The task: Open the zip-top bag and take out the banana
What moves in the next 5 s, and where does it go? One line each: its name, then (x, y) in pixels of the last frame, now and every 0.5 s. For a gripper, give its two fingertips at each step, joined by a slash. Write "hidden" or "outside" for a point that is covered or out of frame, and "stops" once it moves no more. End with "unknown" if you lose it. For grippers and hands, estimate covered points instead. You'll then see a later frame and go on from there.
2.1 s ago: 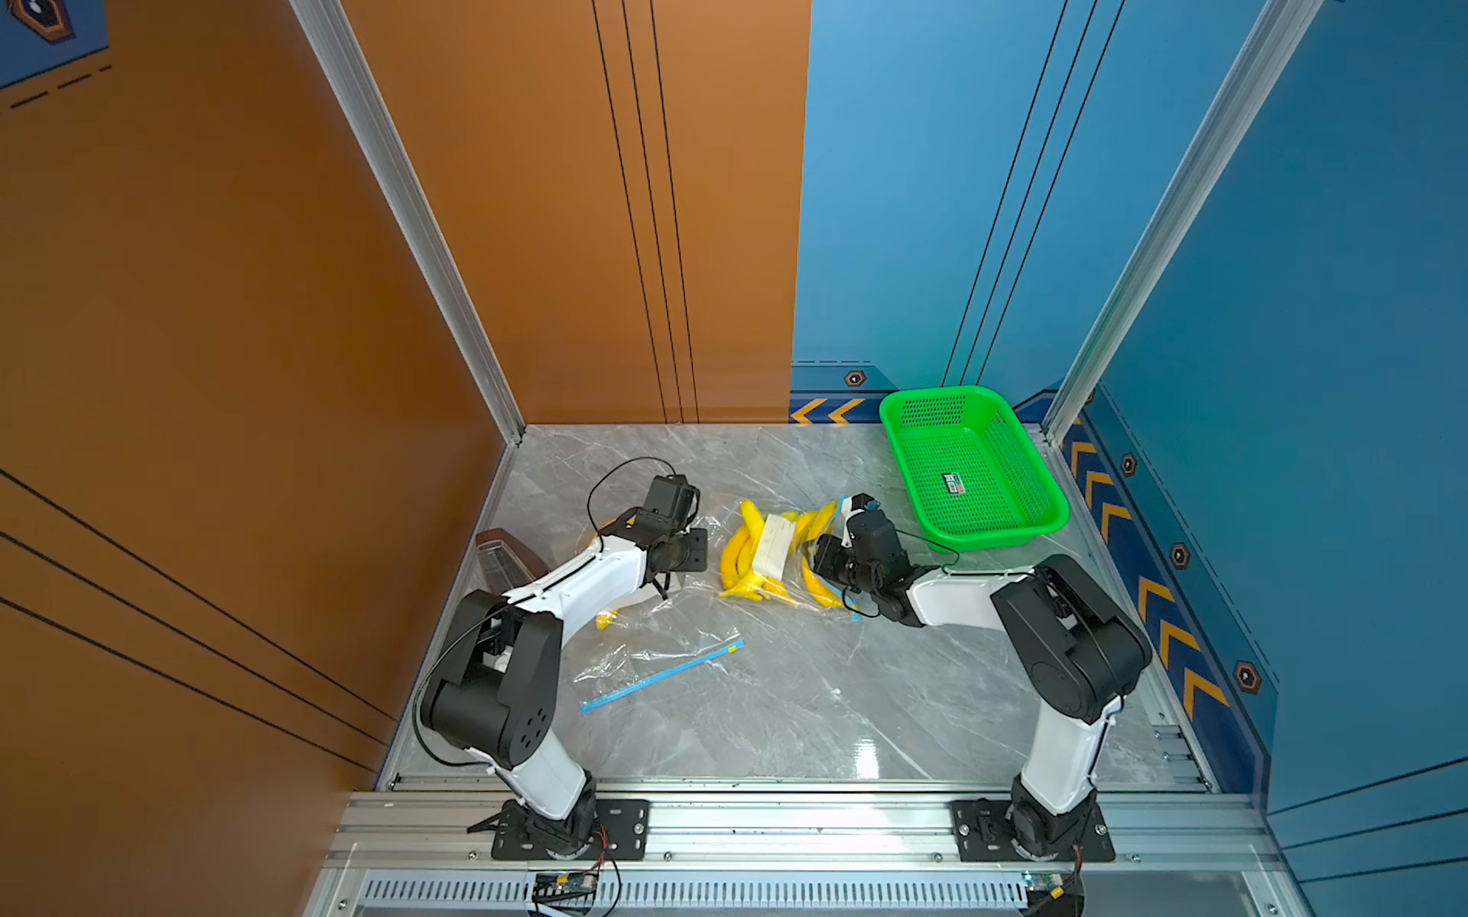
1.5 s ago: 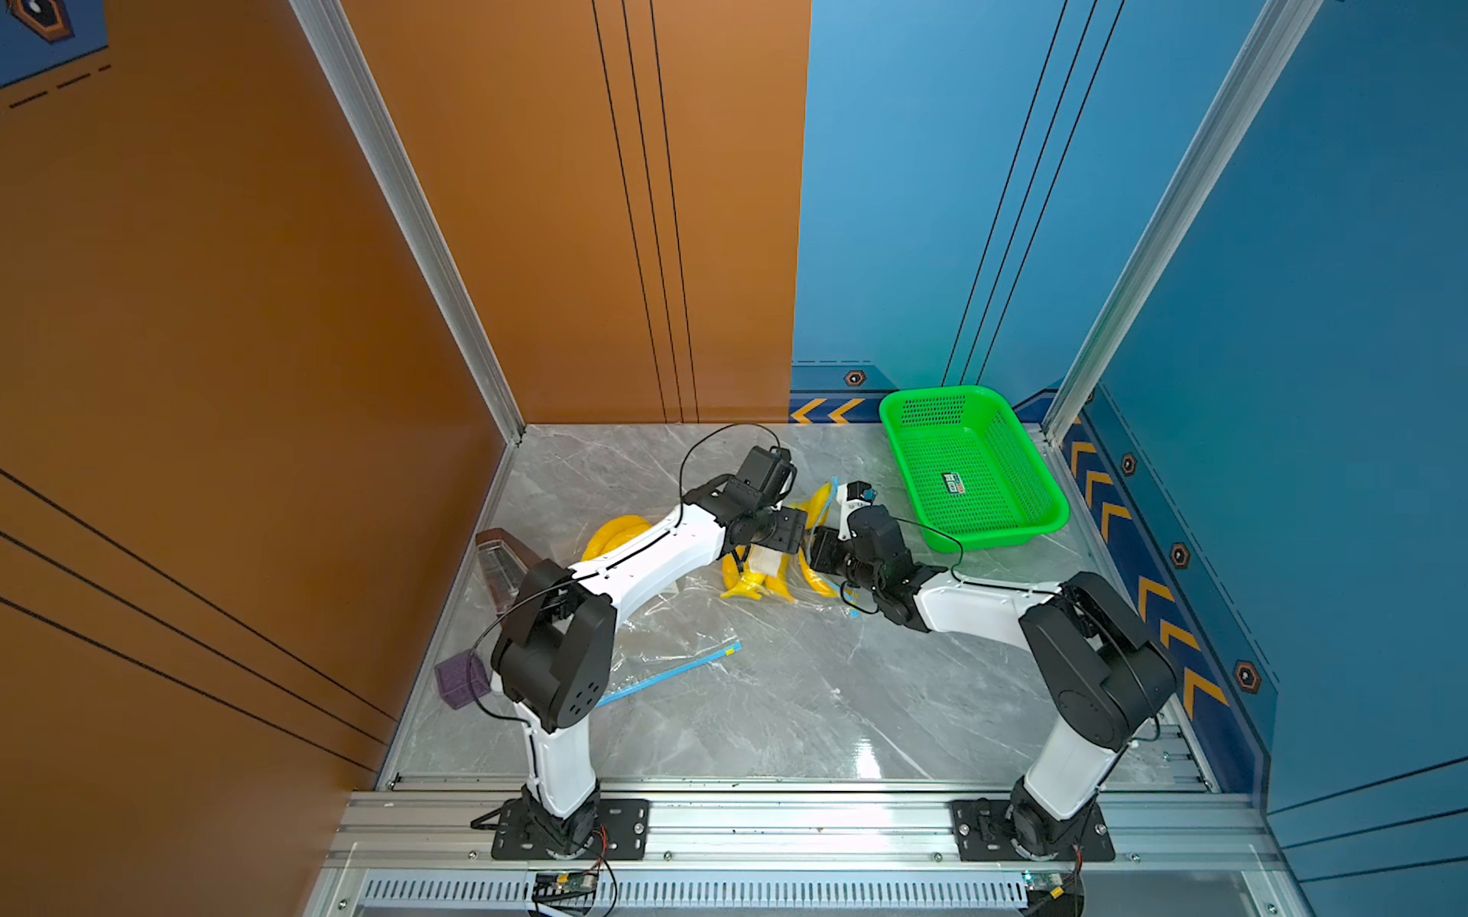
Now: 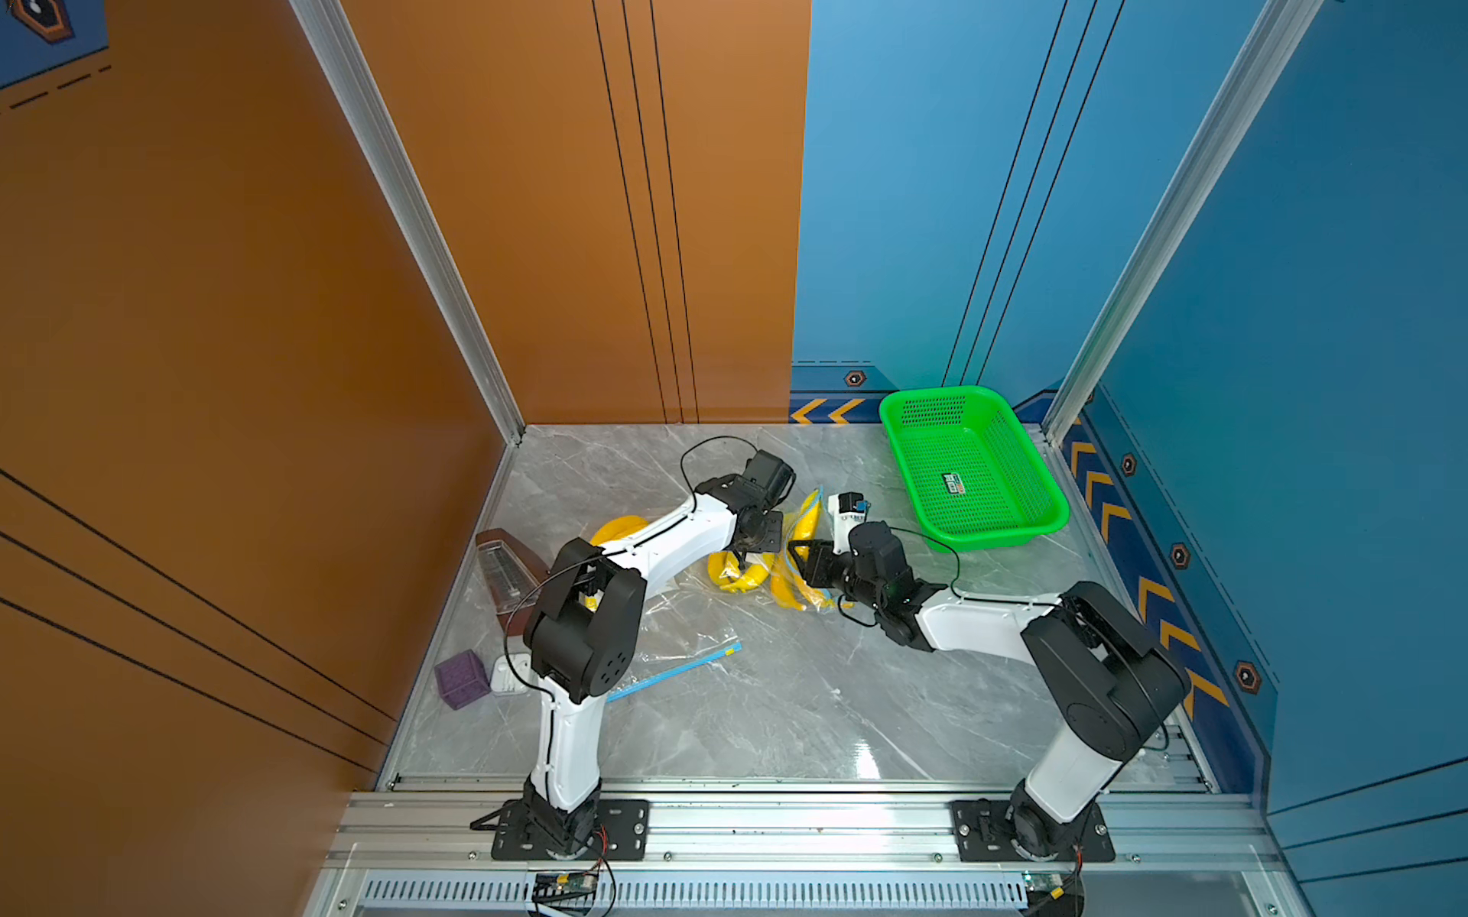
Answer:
robot's left gripper: (755, 536)/(755, 536) (745, 531)/(745, 531) (740, 525)/(740, 525) (726, 516)/(726, 516) (730, 518)/(730, 518) (747, 528)/(748, 528) (738, 525)/(738, 525) (744, 530)/(744, 530) (763, 540)/(763, 540) stops
robot's right gripper: (791, 545)/(805, 546) (787, 553)/(803, 550) (785, 543)/(801, 542) (771, 563)/(786, 560) (780, 555)/(796, 554) (791, 515)/(805, 522) (791, 525)/(808, 533) (804, 547)/(826, 556) (814, 516)/(836, 529) (805, 513)/(821, 523) (792, 523)/(808, 532)

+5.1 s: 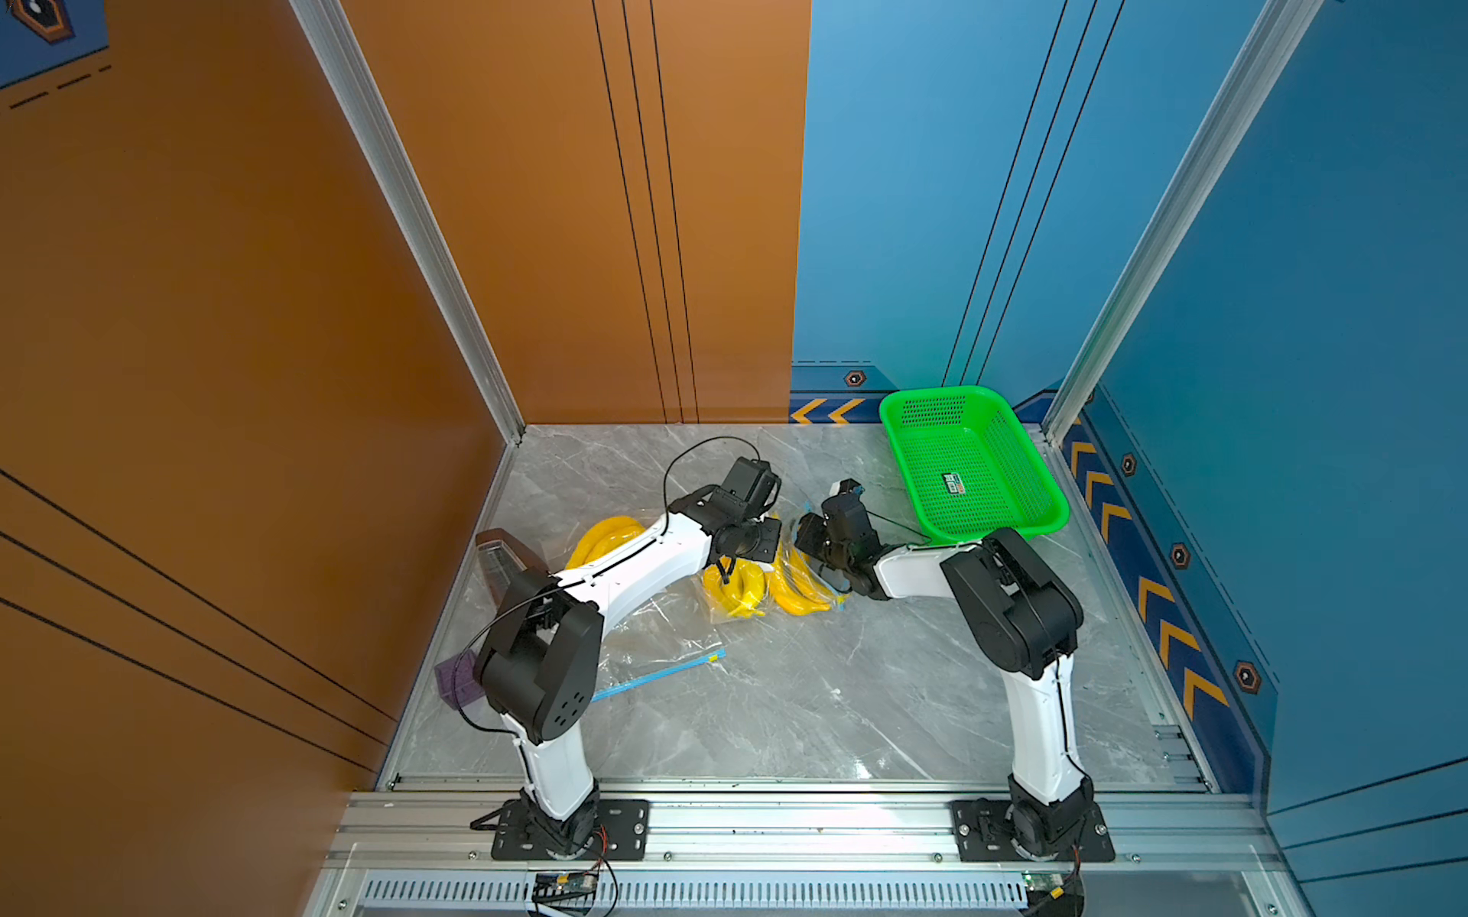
clear zip-top bag with blue seal: (773, 566) (768, 575) (773, 580) (791, 573) (808, 566) (822, 562) (830, 563) (830, 565) (821, 568) (817, 571) (830, 580)
yellow banana: (810, 571) (801, 585) (807, 587) (820, 564) (832, 541) (842, 530) (849, 535) (851, 542) (845, 549) (835, 552) (835, 497)
yellow banana: (782, 578) (771, 589) (775, 594) (789, 585) (802, 576) (814, 571) (826, 572) (829, 578) (821, 587) (814, 594) (833, 598)
yellow banana: (748, 585) (727, 585) (734, 587) (752, 586) (769, 585) (785, 585) (799, 586) (803, 588) (795, 593) (791, 603) (807, 621)
yellow banana: (720, 587) (709, 587) (713, 591) (746, 590) (779, 588) (803, 587) (816, 587) (820, 589) (813, 595) (810, 603) (823, 608)
robot's left gripper: (761, 539)/(761, 539) (732, 535)/(732, 535) (732, 538)/(732, 538) (705, 520)/(736, 521) (740, 480)/(781, 503) (753, 488)/(783, 517) (773, 502)/(797, 536) (784, 520)/(786, 523) (769, 509)/(770, 509) stops
robot's right gripper: (793, 523)/(807, 530) (787, 535)/(800, 540) (792, 536)/(806, 539) (792, 529)/(807, 528) (784, 509)/(798, 503) (797, 485)/(810, 473) (782, 519)/(792, 505) (783, 526)/(793, 510) (784, 536)/(794, 521) (781, 535)/(791, 518) (801, 458)/(818, 449)

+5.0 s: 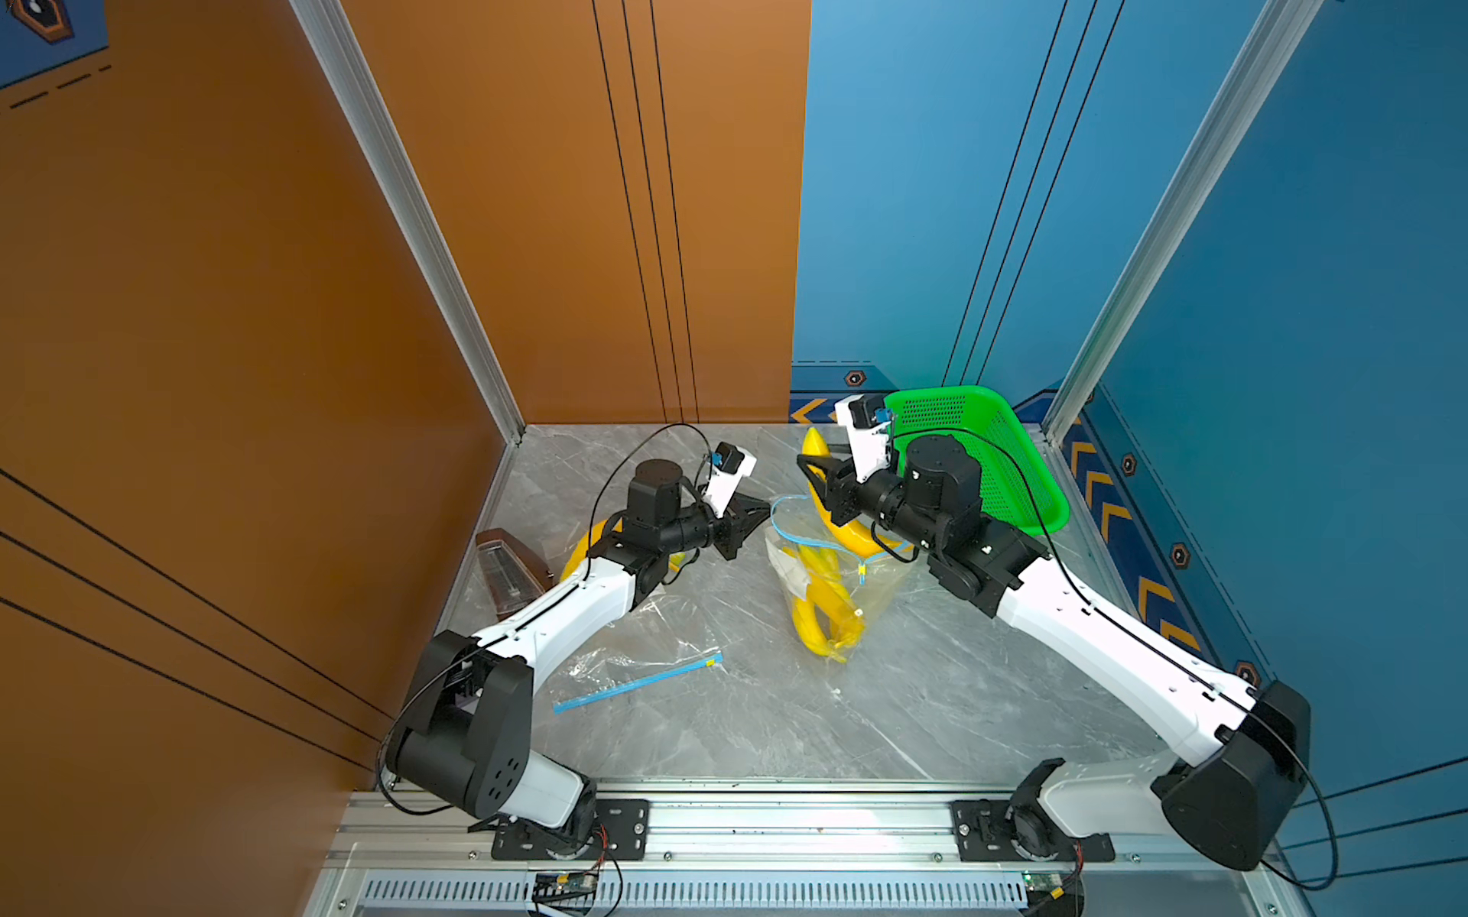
clear zip-top bag with blue seal: (830, 580) (858, 573) (810, 529) (802, 552) (801, 578) (798, 601) (798, 601) (798, 601) (798, 601) (798, 597) (797, 583)
yellow banana: (835, 497) (865, 452) (947, 461) (963, 474) (959, 485) stops
yellow banana: (833, 598) (853, 603) (792, 565) (773, 564) (774, 580) (778, 596) (778, 596) (778, 596) (778, 596) (779, 594) (781, 583)
yellow banana: (807, 621) (810, 614) (747, 572) (734, 551) (754, 546) (778, 543) (778, 543) (780, 543) (782, 543) (783, 541) (784, 530)
yellow banana: (823, 608) (835, 614) (772, 574) (756, 564) (757, 569) (759, 575) (759, 575) (759, 575) (759, 575) (761, 573) (765, 560)
robot's left gripper: (774, 508)/(775, 510) (807, 516)/(808, 517) (762, 491)/(762, 492) (792, 487)/(794, 489) (850, 553)/(854, 559) (742, 492)/(776, 506) (701, 541)/(737, 545) (713, 539)/(737, 540) (716, 537)/(731, 538) (733, 546)/(735, 547) (741, 563)/(741, 563)
robot's right gripper: (801, 458)/(818, 449) (858, 394)/(876, 398) (984, 381)/(1000, 390) (973, 438)/(986, 448) (956, 449)/(976, 466) (958, 451)/(987, 474) (894, 550)/(917, 561) (821, 650)/(839, 651) (795, 671)/(814, 668) (779, 639)/(800, 638) (767, 619)/(786, 618)

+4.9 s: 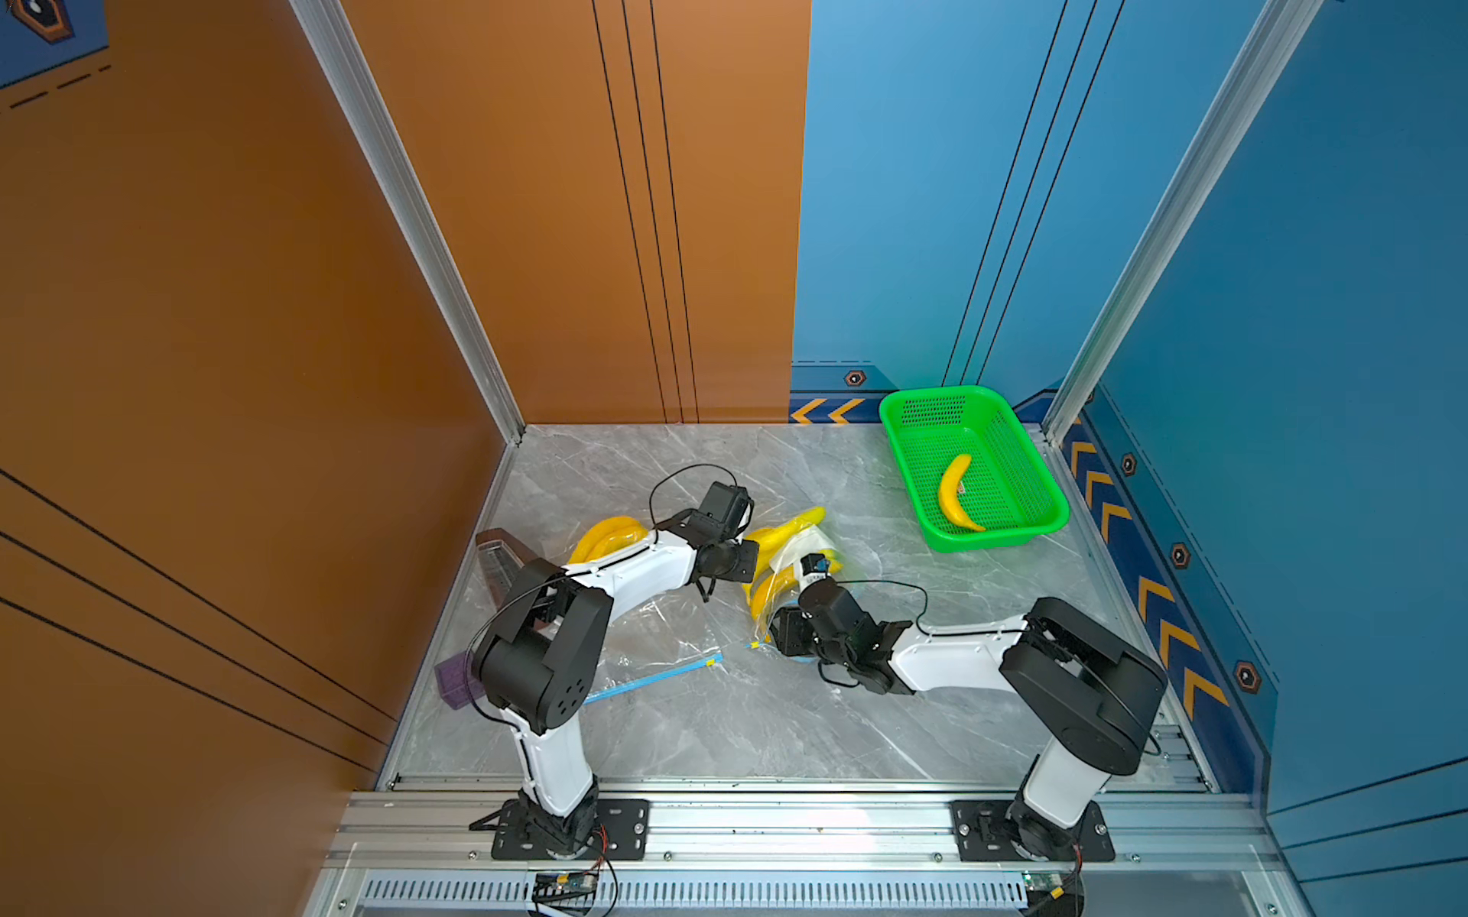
yellow banana: (782, 585) (781, 576) (783, 567) (784, 557) (783, 563) (778, 595) (773, 656) (771, 684) (800, 635) (907, 497) (934, 495)
robot's left gripper: (741, 563)/(741, 563) (740, 570)/(740, 570) (740, 570)/(740, 570) (738, 570)/(738, 570) (736, 571)/(736, 571) (734, 566)/(736, 566) (728, 548)/(738, 548) (711, 534)/(738, 535) (676, 544)/(709, 543) (671, 558)/(704, 556) (671, 560)/(704, 558)
robot's right gripper: (768, 619)/(789, 618) (748, 621)/(771, 617) (752, 617)/(772, 611) (760, 616)/(772, 612) (757, 624)/(762, 622) (783, 652)/(787, 649) (792, 710)/(796, 706) (798, 750)/(801, 745) (800, 708)/(803, 703) (899, 514)/(904, 514) (929, 485)/(934, 485)

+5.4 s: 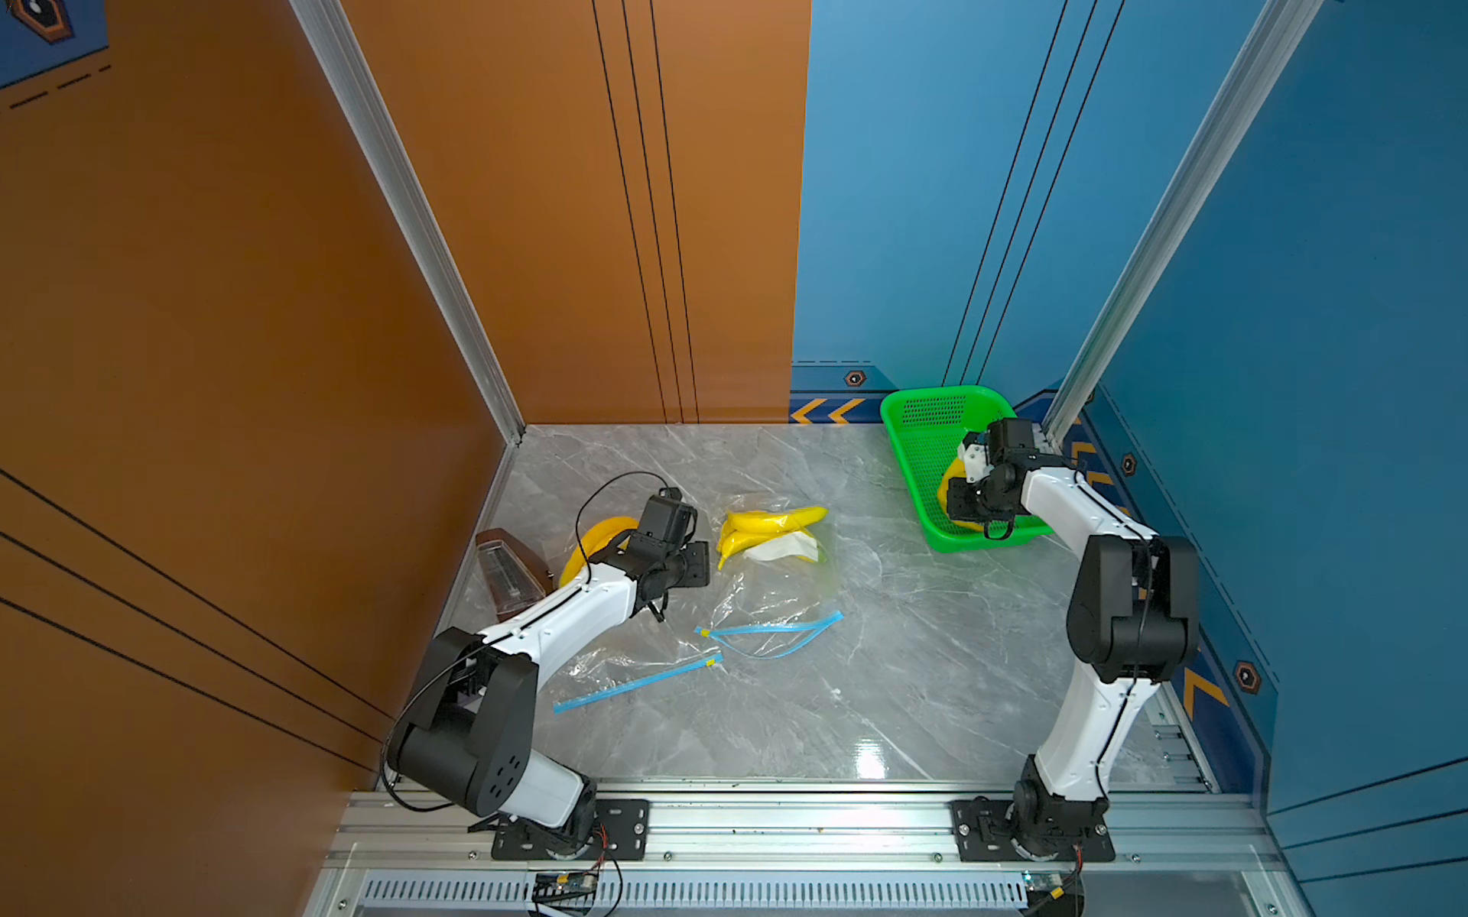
clear zip-top bag with blue seal: (771, 578) (771, 578) (771, 578) (771, 578) (771, 578) (771, 578) (784, 573) (798, 568) (810, 564) stops
robot's left gripper: (672, 562)/(705, 561) (676, 562)/(711, 563) (678, 561)/(714, 562) (679, 561)/(714, 563) (686, 565)/(722, 569) (748, 595)/(785, 631) (770, 599)/(783, 615) (824, 578)/(855, 606) (698, 506)/(743, 511) (715, 496)/(748, 497) (734, 515)/(747, 516)
robot's right gripper: (947, 509)/(953, 509) (940, 511)/(962, 514) (954, 482)/(984, 492) (945, 490)/(966, 494) (927, 484)/(957, 484) (912, 496)/(949, 497) (909, 552)/(946, 556) (920, 567)/(957, 574) (884, 598)/(918, 602) (848, 621)/(879, 620) (846, 624)/(878, 623)

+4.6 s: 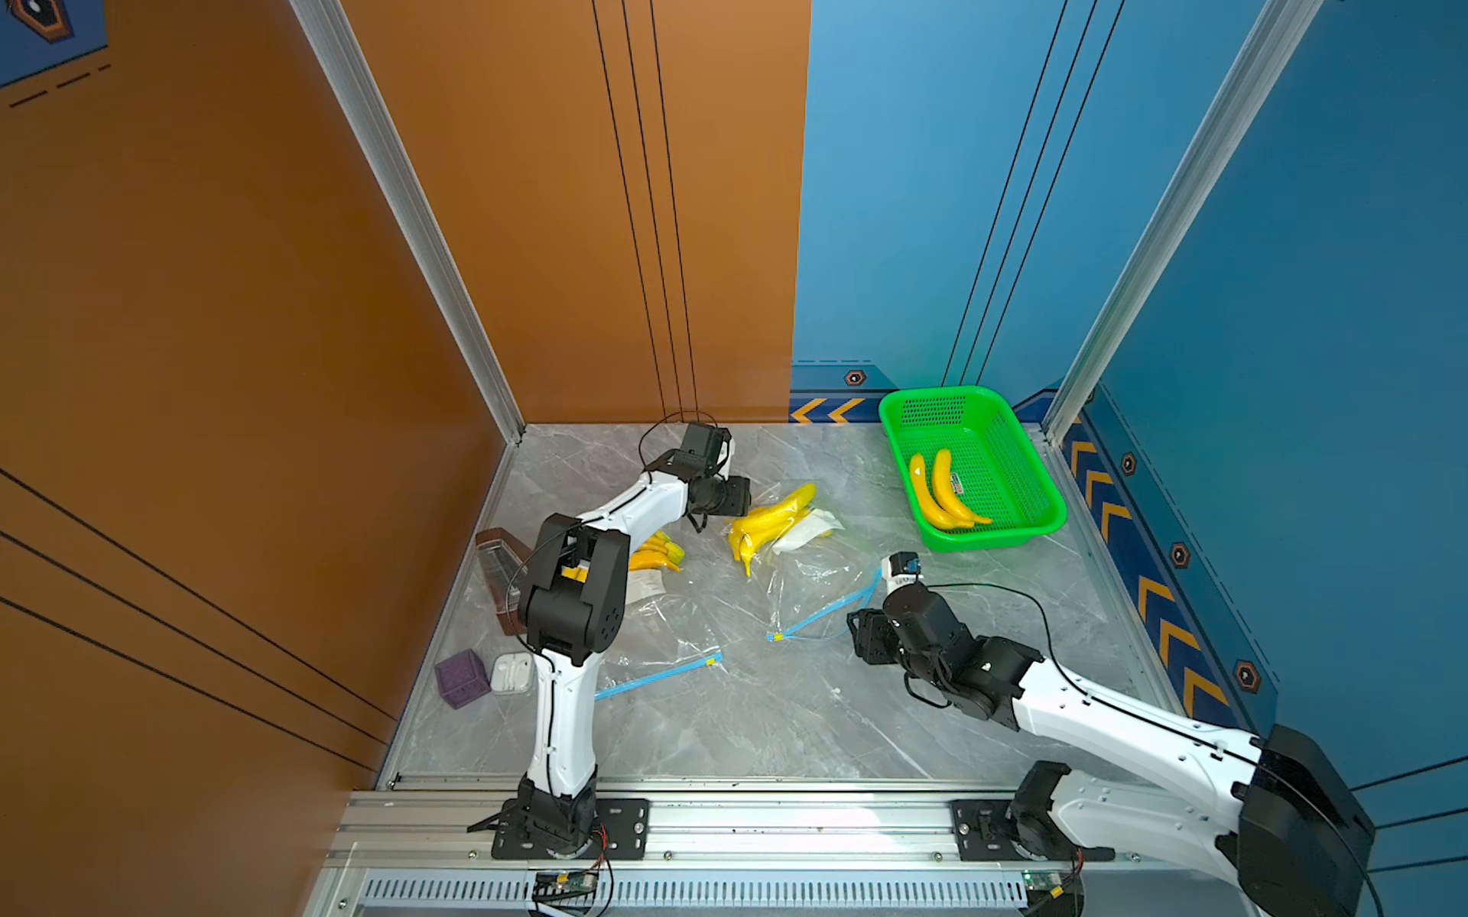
clear zip-top bag with blue seal: (810, 564) (817, 555) (825, 543) (825, 546) (819, 555) (818, 557) (811, 562) (799, 574) (791, 585) stops
yellow banana: (780, 511) (780, 511) (798, 505) (804, 515) (793, 530) (791, 532) (788, 535) stops
yellow banana: (764, 534) (768, 536) (786, 538) (825, 573) (821, 569) (821, 569) (813, 575) (790, 591) (770, 600) (764, 598) (774, 582)
robot's left gripper: (721, 500)/(750, 502) (740, 516)/(744, 516) (759, 487)/(759, 487) (764, 486)/(764, 486) (739, 513)/(739, 513) (732, 519)/(732, 519) (735, 517)/(735, 517) (740, 515)/(740, 515) stops
robot's right gripper: (849, 619)/(880, 619) (844, 628)/(876, 627) (869, 592)/(898, 600) (875, 589)/(900, 599) (855, 583)/(880, 590) (888, 580)/(912, 587) (832, 582)/(857, 580) (792, 605)/(817, 595) (768, 632)/(794, 620) (745, 635)/(771, 621) (755, 632)/(766, 626)

